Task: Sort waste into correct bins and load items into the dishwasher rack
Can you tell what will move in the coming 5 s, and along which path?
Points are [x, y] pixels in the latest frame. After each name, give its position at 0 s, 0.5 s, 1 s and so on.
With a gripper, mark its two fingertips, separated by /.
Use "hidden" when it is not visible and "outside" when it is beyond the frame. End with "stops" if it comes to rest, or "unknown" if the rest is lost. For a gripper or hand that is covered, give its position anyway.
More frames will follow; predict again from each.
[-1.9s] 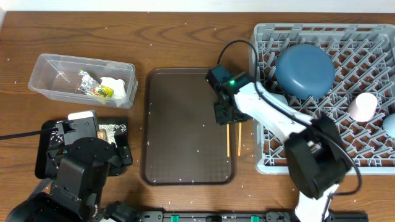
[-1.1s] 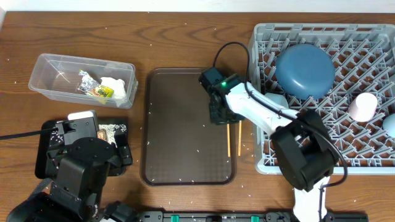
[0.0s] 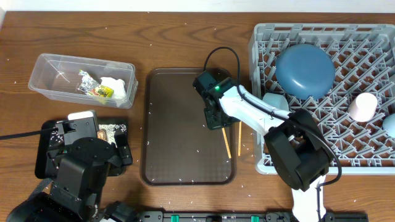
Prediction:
wooden chopstick: [222, 125] [264, 97] [317, 86] [344, 95] [336, 109] [332, 117] [335, 119] stops
robot's right gripper: [222, 124]/[222, 124] [247, 96]/[247, 96] [332, 82]/[332, 82] [344, 96]/[344, 96] [337, 94]/[357, 93] [259, 93]/[270, 90] [235, 116]/[238, 116] [238, 114]/[242, 114] [240, 117]/[245, 117] [240, 118]/[240, 118] [236, 117]/[236, 117]

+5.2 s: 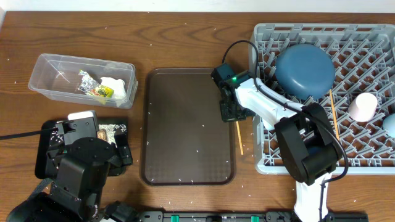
wooden chopstick: [237, 121] [274, 108] [311, 95] [348, 82] [340, 98] [332, 113] [331, 117] stops
robot's right gripper: [236, 118]/[236, 118] [238, 102]/[238, 102] [300, 84]/[300, 84] [349, 78]/[349, 78] [332, 94]/[349, 92] [262, 85]/[296, 71] [249, 134]/[279, 111] [294, 126]/[338, 110] [305, 128]/[347, 125] [288, 130]/[324, 127] [285, 127]/[320, 124]

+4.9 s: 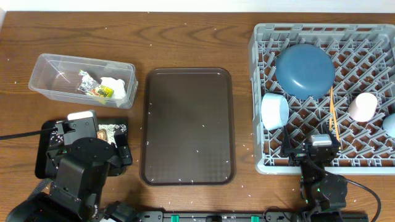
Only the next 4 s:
robot's left gripper: [76, 137]/[120, 131] [76, 137]/[120, 131] [76, 137]/[120, 131] [54, 131]/[97, 118] [78, 132]/[116, 126] [100, 130]/[134, 127] stops

